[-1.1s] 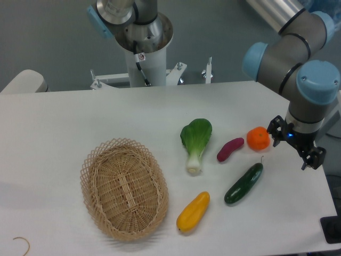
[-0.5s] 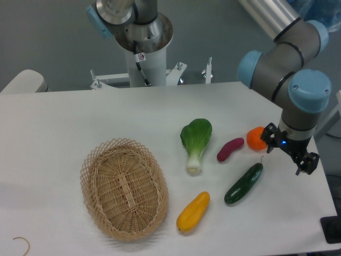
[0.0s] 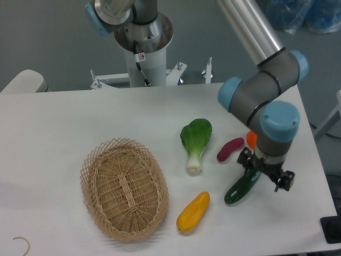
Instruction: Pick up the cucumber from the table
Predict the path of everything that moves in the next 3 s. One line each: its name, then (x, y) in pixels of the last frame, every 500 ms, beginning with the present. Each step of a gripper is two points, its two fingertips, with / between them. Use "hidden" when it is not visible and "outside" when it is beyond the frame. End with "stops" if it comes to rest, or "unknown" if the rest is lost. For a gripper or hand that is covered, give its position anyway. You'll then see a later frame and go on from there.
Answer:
dark green cucumber: (244, 183) (244, 183) (244, 183) (246, 185) (249, 188) (256, 189) (247, 170)
black robot gripper: (247, 173)/(277, 191) (237, 180)/(267, 196) (233, 182)/(262, 197) (235, 183)/(260, 196) (240, 185)/(258, 194) (248, 186)/(263, 193) (239, 167)/(255, 174)

